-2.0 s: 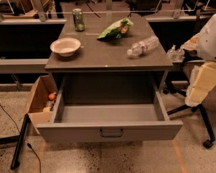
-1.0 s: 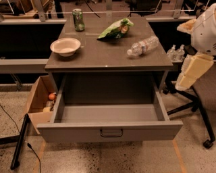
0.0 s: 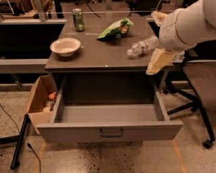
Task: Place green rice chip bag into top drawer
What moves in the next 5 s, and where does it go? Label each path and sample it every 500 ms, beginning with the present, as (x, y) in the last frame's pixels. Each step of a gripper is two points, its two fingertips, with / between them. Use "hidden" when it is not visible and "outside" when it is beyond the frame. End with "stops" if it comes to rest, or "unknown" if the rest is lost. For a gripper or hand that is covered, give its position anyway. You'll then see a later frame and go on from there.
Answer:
robot gripper: (152, 14)/(149, 73) (151, 13)/(146, 72) (146, 13)/(138, 70) (140, 7)/(132, 61) (140, 6)/(130, 56) (139, 4)/(129, 51) (141, 0)/(130, 45) (135, 0)/(125, 41) (124, 0)/(118, 39) (119, 1)/(115, 41) (114, 2)/(113, 42)

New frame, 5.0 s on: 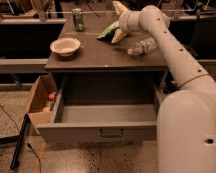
green rice chip bag: (116, 29) (116, 29) (116, 29) (115, 29) (115, 29) (113, 30) (109, 36) (107, 45) (102, 50) (96, 56) (87, 68)
robot gripper: (114, 2)/(113, 42) (114, 6)/(113, 40) (114, 13)/(114, 34) (113, 18)/(114, 32) (112, 22)/(113, 30) (111, 26)/(113, 31) (110, 31)/(111, 36) (108, 41)/(109, 47) (104, 45)/(105, 52) (99, 53)/(100, 60) (91, 69)/(92, 77)

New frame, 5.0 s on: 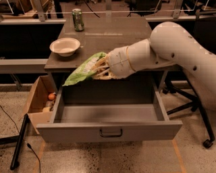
green rice chip bag: (87, 68) (90, 96) (90, 99) (92, 101) (94, 102) (96, 102) (96, 105) (97, 107) (100, 110) stops
robot gripper: (91, 69)/(92, 77) (90, 85)/(92, 93) (90, 88)/(92, 96) (92, 90)/(94, 97) (94, 92)/(96, 98) (95, 93)/(97, 99) (93, 97)/(96, 102) (90, 95)/(95, 107) (89, 86)/(101, 116) (94, 82)/(104, 110) (103, 89)/(104, 98)

